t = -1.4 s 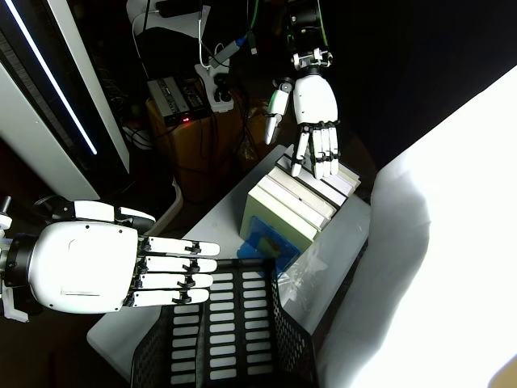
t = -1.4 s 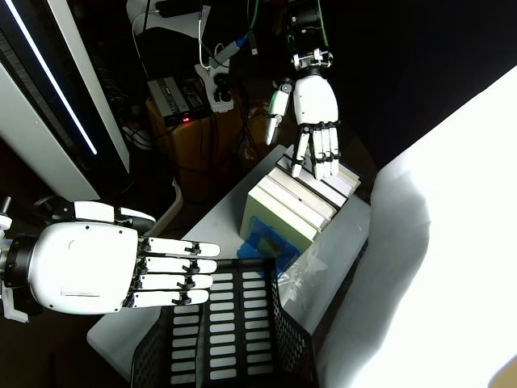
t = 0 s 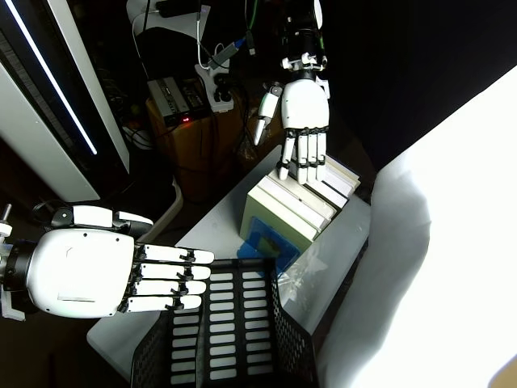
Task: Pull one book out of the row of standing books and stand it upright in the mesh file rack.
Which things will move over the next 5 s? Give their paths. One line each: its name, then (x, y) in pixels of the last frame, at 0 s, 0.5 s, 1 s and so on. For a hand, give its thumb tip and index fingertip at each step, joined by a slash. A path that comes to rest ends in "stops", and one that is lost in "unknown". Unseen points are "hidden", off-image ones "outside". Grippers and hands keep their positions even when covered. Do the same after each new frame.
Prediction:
beige hardcover book: (296, 202) (289, 200) (271, 186) (266, 183) (261, 180) stops
left robot hand: (152, 224)/(213, 257) (149, 226)/(210, 261) (149, 226)/(208, 264) (148, 228)/(206, 265) (147, 229)/(205, 267) (147, 228)/(205, 265) (144, 215)/(211, 245) (145, 179)/(238, 187) (190, 170)/(262, 162) (236, 162)/(287, 136) (238, 158)/(291, 128)
right robot hand: (256, 144)/(282, 179) (247, 141)/(275, 175) (226, 121)/(248, 159) (217, 116)/(238, 154) (211, 112)/(229, 149) (206, 105)/(226, 145) (232, 98)/(260, 136) (279, 84)/(329, 109) (298, 80)/(346, 100) (318, 77)/(363, 91) (318, 74)/(364, 86)

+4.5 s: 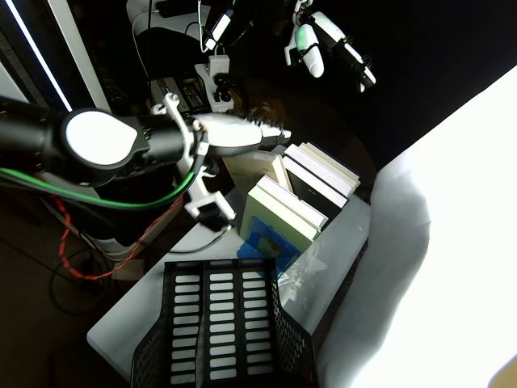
beige hardcover book: (259, 177) (259, 177) (259, 177) (259, 177) (259, 177) (259, 177) (259, 178) (259, 187) (265, 184) (271, 181) (280, 172)
left robot hand: (236, 162)/(287, 136) (238, 158)/(291, 128) (238, 163)/(291, 124) (238, 168)/(287, 118) (237, 173)/(280, 130) (238, 179)/(275, 145) (240, 179)/(271, 150) (241, 181)/(263, 162) (243, 174)/(270, 157) (245, 166)/(276, 152) (250, 156)/(285, 141)
right robot hand: (318, 77)/(363, 91) (318, 74)/(364, 86) (322, 69)/(368, 79) (322, 74)/(368, 79) (322, 74)/(367, 79) (322, 74)/(367, 79) (320, 74)/(366, 79) (320, 73)/(366, 78) (322, 70)/(368, 76) (323, 67)/(370, 74) (326, 65)/(373, 73)

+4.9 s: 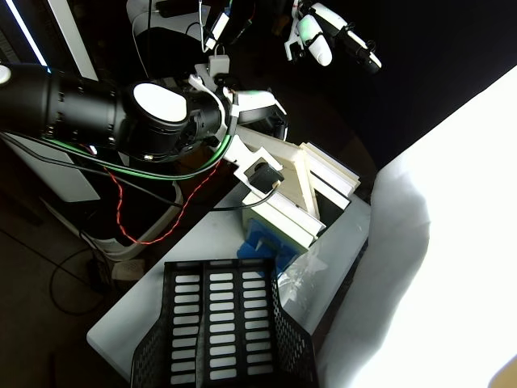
beige hardcover book: (278, 174) (288, 167) (297, 160) (309, 176) (320, 192) (311, 218) (291, 246) (273, 273) (271, 285) (269, 297) (258, 319)
left robot hand: (249, 158)/(282, 142) (254, 150)/(298, 134) (263, 137)/(310, 117) (258, 151)/(324, 125) (253, 165)/(339, 133) (241, 195)/(331, 156) (239, 233)/(309, 189) (241, 268)/(289, 221) (241, 279)/(289, 248) (242, 289)/(288, 275) (232, 301)/(271, 297)
right robot hand: (326, 65)/(372, 72) (327, 69)/(376, 77) (330, 68)/(380, 75) (328, 70)/(379, 78) (327, 72)/(378, 81) (325, 71)/(378, 86) (322, 70)/(377, 88) (318, 70)/(376, 90) stops

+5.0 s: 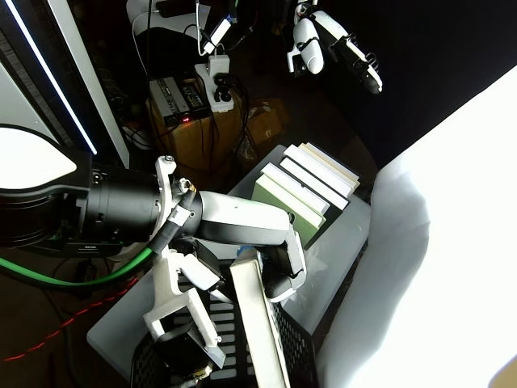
beige hardcover book: (258, 319) (253, 338) (258, 342) (263, 341) (263, 342) (259, 344) (242, 322) (224, 294) stops
left robot hand: (232, 301)/(271, 297) (227, 307)/(273, 308) (234, 314)/(279, 321) (242, 328)/(286, 323) (241, 335)/(284, 324) (242, 333)/(284, 326) (240, 324)/(296, 312) (222, 289)/(294, 271) (203, 231)/(261, 233) (166, 212)/(224, 203) (139, 222)/(193, 221)

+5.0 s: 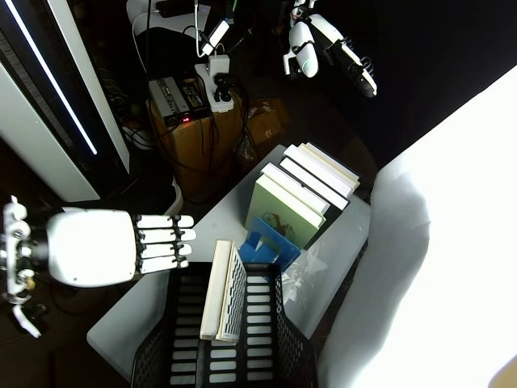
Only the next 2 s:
beige hardcover book: (223, 293) (238, 296) (266, 305) (263, 318) (263, 318)
left robot hand: (139, 222)/(193, 221) (167, 249)/(215, 248) (191, 255)/(241, 254) (188, 204)/(250, 208) (191, 165)/(262, 171)
right robot hand: (311, 77)/(369, 97) (312, 76)/(370, 96) (310, 76)/(370, 96) (304, 75)/(366, 97) (291, 78)/(357, 106)

